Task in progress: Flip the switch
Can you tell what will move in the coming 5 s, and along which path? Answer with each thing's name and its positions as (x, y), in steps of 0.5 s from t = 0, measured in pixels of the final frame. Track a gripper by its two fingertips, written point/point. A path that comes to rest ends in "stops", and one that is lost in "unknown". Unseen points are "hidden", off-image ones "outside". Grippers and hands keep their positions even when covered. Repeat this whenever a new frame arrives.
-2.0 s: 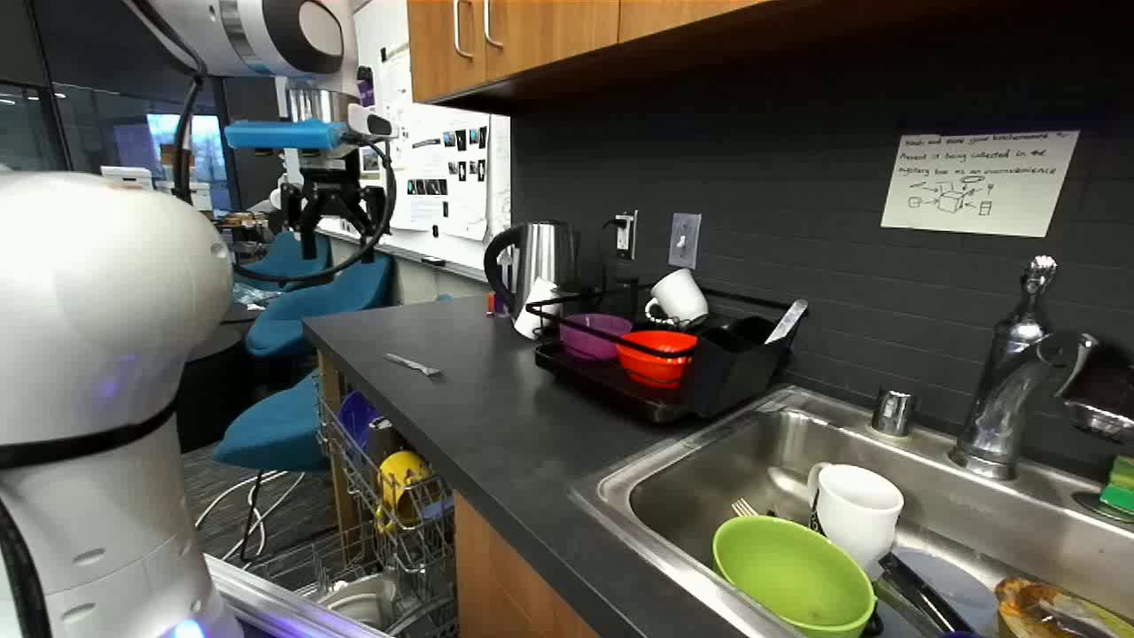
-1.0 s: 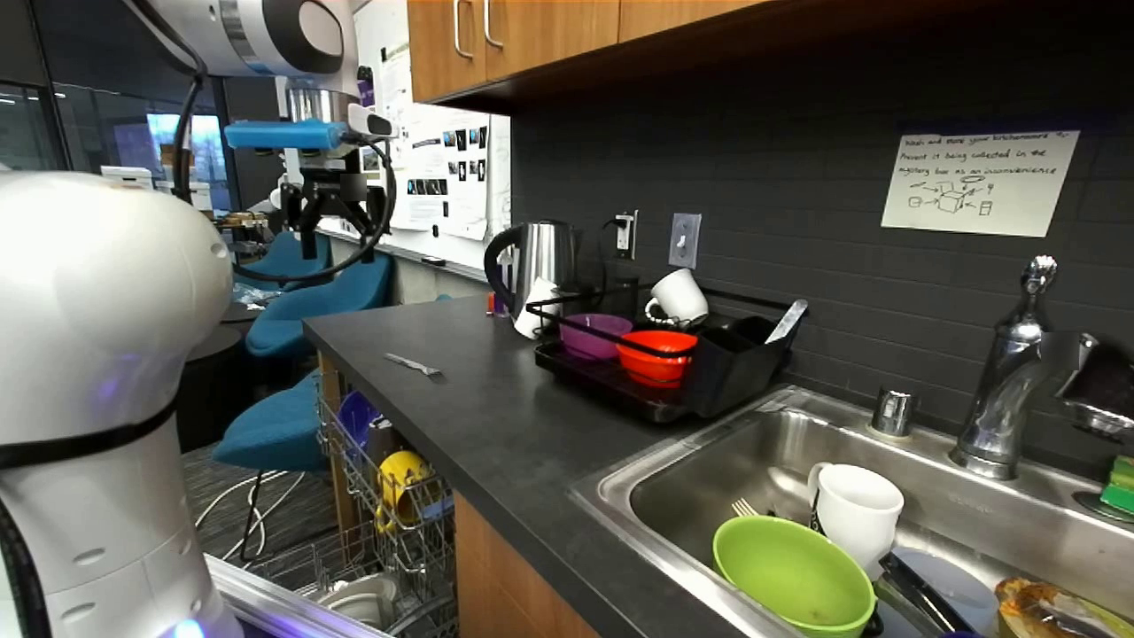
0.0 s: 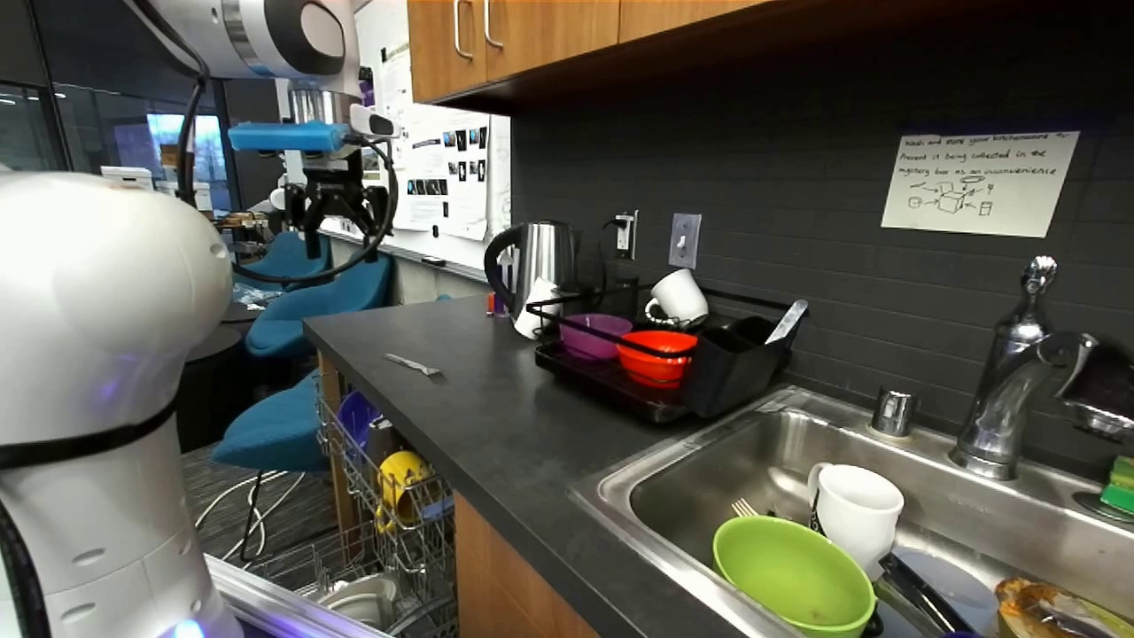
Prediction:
gripper: (371, 265)/(318, 261) (394, 262)/(345, 259) (436, 263)/(394, 259) (464, 254)/(427, 256) (510, 241)/(478, 246) (551, 243)/(520, 253) (591, 235)/(560, 248) (605, 263)/(576, 268) (608, 262)/(581, 263) (616, 257)/(589, 259) (616, 257)/(589, 259)

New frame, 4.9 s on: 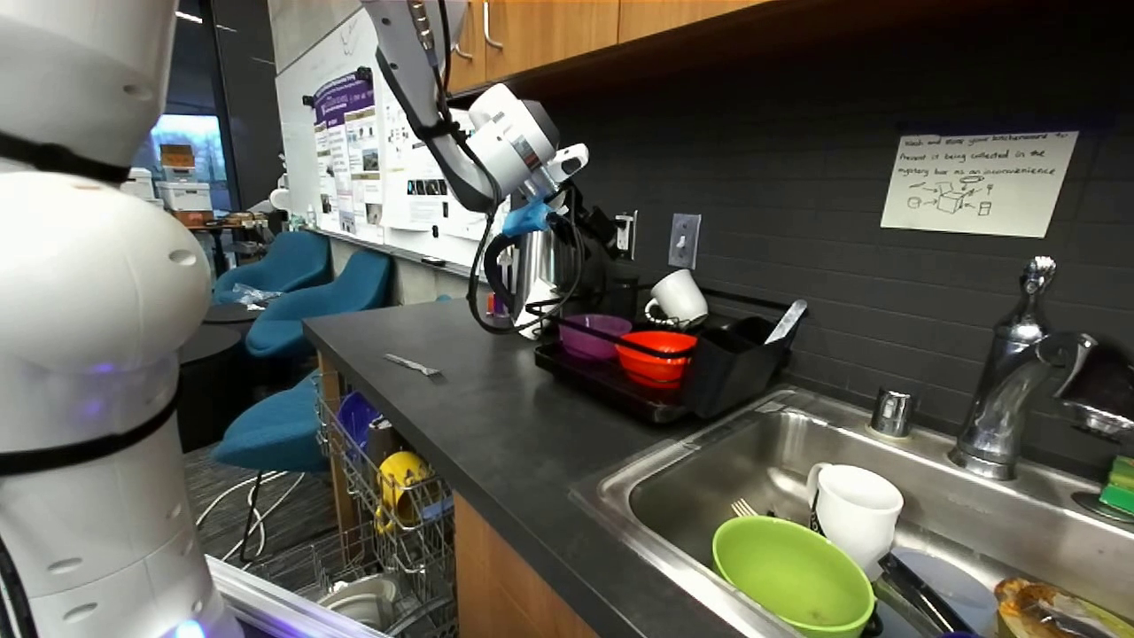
gripper: (616, 257)/(589, 259) (615, 256)/(589, 257) (625, 259)/(604, 256) (629, 256)/(610, 248) (635, 260)/(620, 248) (645, 268)/(636, 252) (654, 270)/(649, 252) (653, 270)/(648, 252) (653, 271)/(648, 253) (670, 274)/(667, 254) (691, 271)/(691, 248)

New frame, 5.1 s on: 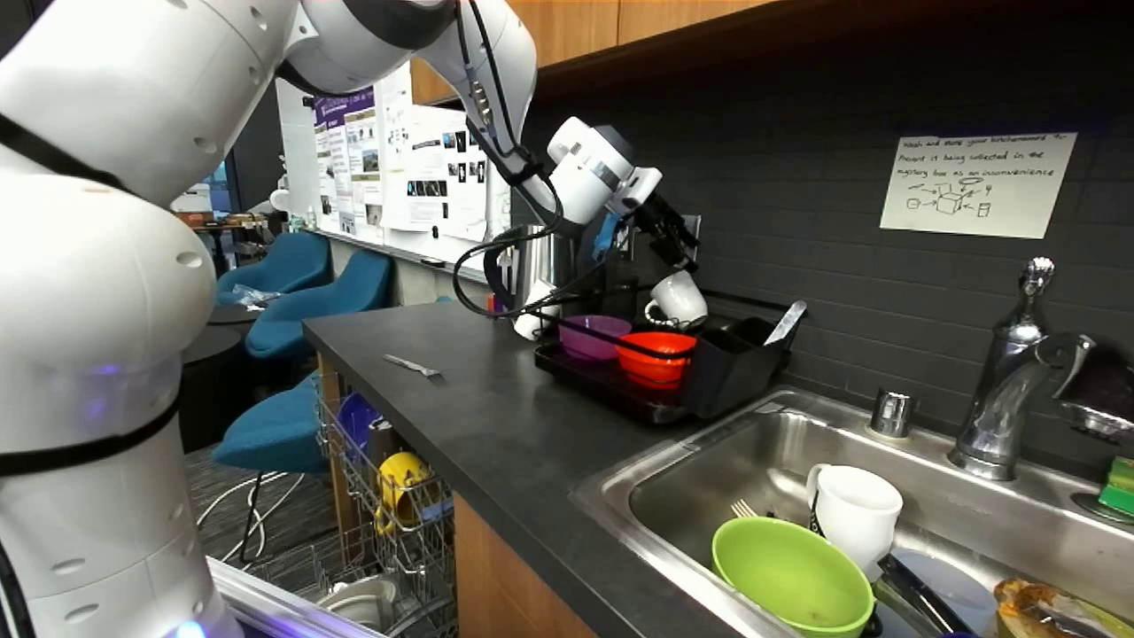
gripper: (695, 268)/(695, 245) (693, 267)/(695, 243) (687, 269)/(688, 245) (682, 271)/(684, 247) (674, 276)/(676, 253) (670, 273)/(671, 250) (673, 268)/(674, 245) (675, 269)/(675, 246) (683, 262)/(683, 239) (711, 245)/(710, 220) (709, 249)/(709, 225)

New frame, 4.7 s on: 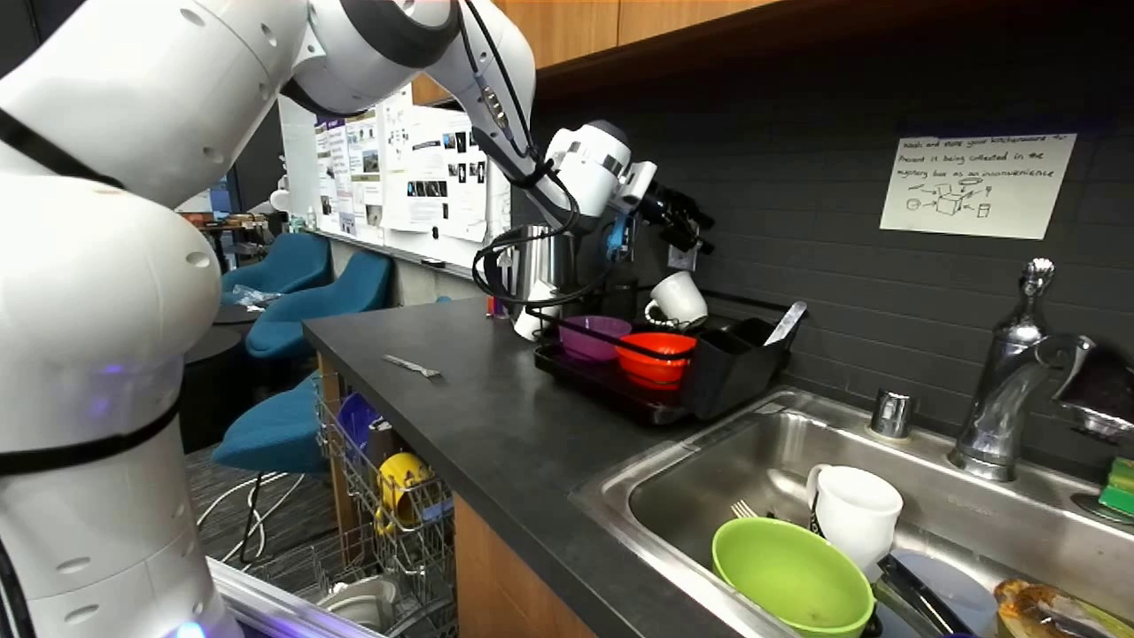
gripper: (712, 247)/(711, 222) (705, 253)/(704, 228) (704, 254)/(702, 231) (703, 254)/(701, 231) (674, 259)/(670, 237) (633, 263)/(627, 243) (634, 262)/(627, 242) (673, 263)/(667, 243) (684, 266)/(679, 244) stops

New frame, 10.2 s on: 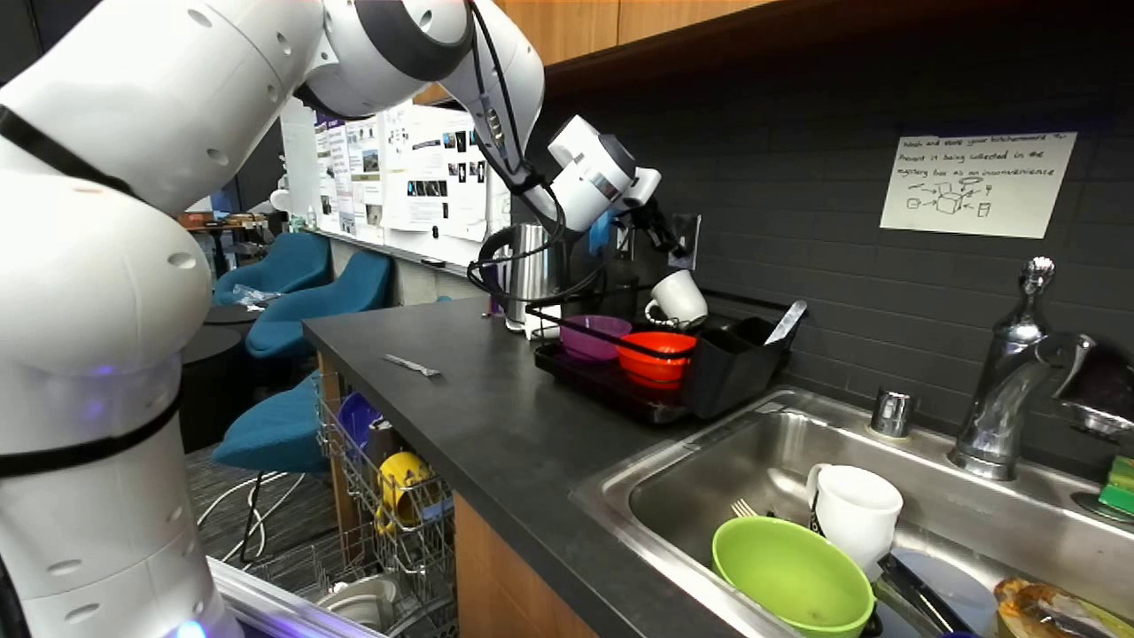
gripper: (682, 252)/(681, 252) (688, 249)/(688, 248) (687, 249)/(687, 249) (686, 250)/(686, 250) (685, 252)/(685, 252) (683, 254)/(683, 254) (657, 258)/(657, 258) (655, 258)/(655, 258) (677, 275)/(677, 275) (706, 257)/(706, 256) (695, 229)/(695, 229)

